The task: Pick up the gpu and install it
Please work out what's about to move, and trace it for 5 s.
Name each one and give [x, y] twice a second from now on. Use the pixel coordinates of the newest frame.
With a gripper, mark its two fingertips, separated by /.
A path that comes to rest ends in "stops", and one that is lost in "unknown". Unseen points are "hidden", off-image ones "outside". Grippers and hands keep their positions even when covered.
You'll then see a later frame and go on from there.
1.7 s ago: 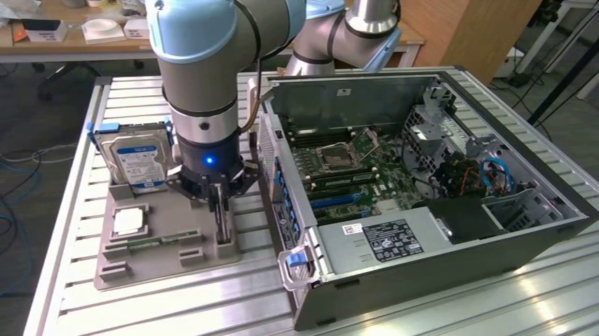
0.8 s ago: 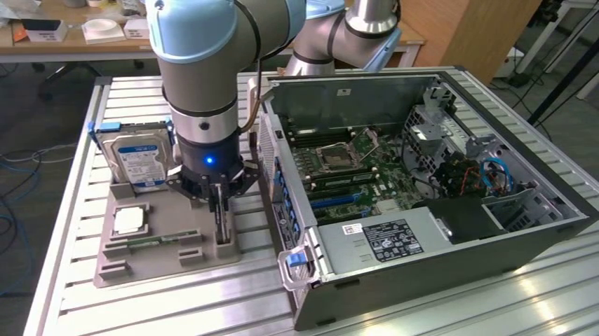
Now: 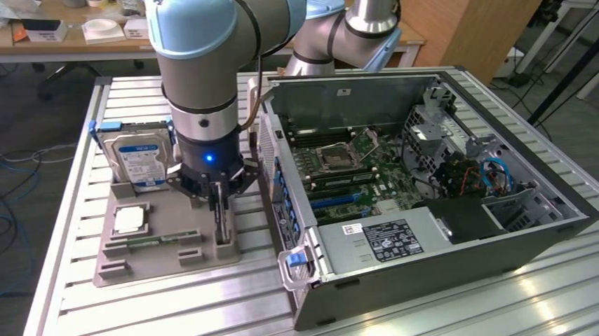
graphics card: [219, 207] [219, 206] [219, 204] [219, 203] [219, 202] [218, 200] [218, 199] stops
gripper: [224, 206]/[214, 207] [224, 205]/[214, 206] [224, 203]/[213, 204] [224, 201]/[213, 202] [224, 200]/[213, 201] [224, 198]/[213, 199] [223, 197]/[212, 198] stops

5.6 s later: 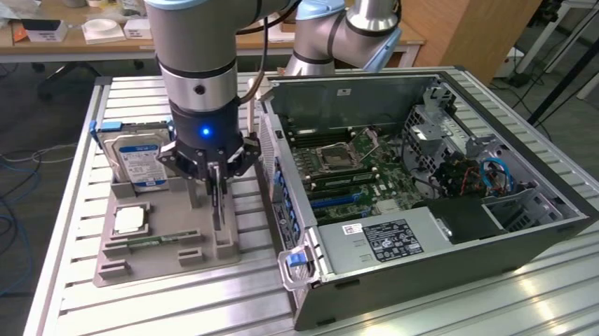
graphics card: [217, 192] [217, 191] [217, 190] [216, 190] [216, 189] [216, 187] [216, 186] [216, 185] [216, 183] stops
gripper: [223, 191]/[212, 192] [223, 189]/[211, 190] [223, 188]/[211, 189] [222, 188]/[211, 189] [222, 187]/[211, 188] [222, 186]/[211, 186] [222, 184]/[211, 185] [222, 182]/[210, 183] [222, 181]/[210, 182] stops

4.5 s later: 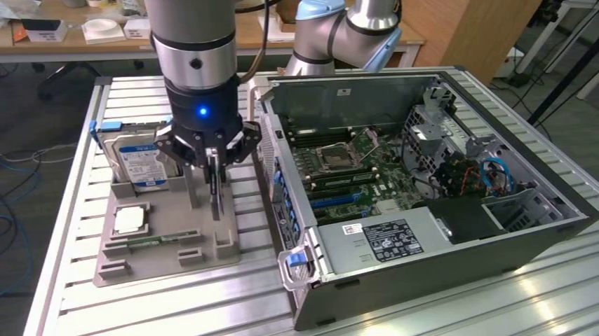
graphics card: [216, 181] [215, 179] [215, 178] [215, 176] [215, 176] [215, 174] [214, 170] [214, 166] [213, 162] stops
gripper: [222, 179]/[210, 180] [221, 177]/[210, 178] [221, 175]/[209, 176] [221, 175]/[209, 176] [221, 175]/[210, 176] [221, 173]/[209, 174] [220, 168]/[208, 168] [220, 163]/[208, 164] [220, 160]/[207, 161] [219, 158]/[207, 158] [219, 155]/[207, 156]

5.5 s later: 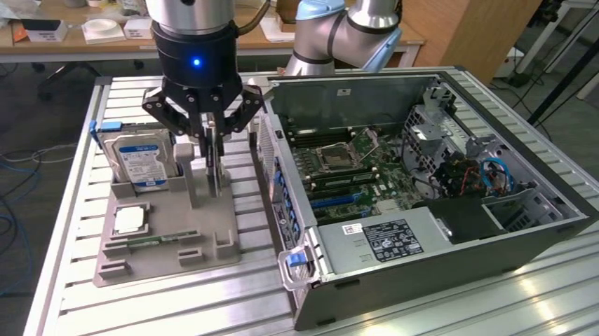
graphics card: [212, 155] [212, 153] [212, 151] [212, 148] [211, 144] [210, 141] [210, 138] [210, 135] [210, 132] [209, 129] [209, 125]
gripper: [219, 153]/[206, 154] [219, 151]/[206, 152] [218, 149]/[206, 150] [218, 146]/[205, 147] [218, 142]/[205, 143] [217, 140]/[204, 140] [217, 137]/[204, 138] [217, 134]/[204, 135] [217, 132]/[203, 132] [216, 128]/[203, 129] [216, 124]/[202, 125]

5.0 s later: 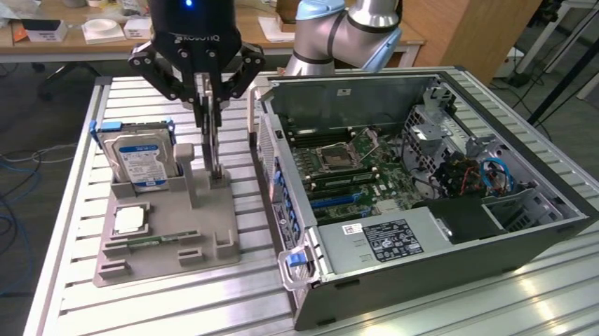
graphics card: [209, 125] [208, 120] [207, 115] [206, 110] [206, 106] [206, 102] [205, 97] [204, 90] [203, 84] stops
gripper: [216, 124]/[202, 125] [215, 120]/[201, 121] [215, 115]/[201, 116] [214, 110]/[200, 111] [214, 106]/[199, 107] [213, 101]/[199, 102] [213, 97]/[198, 98] [212, 92]/[197, 92] [212, 85]/[196, 86] stops

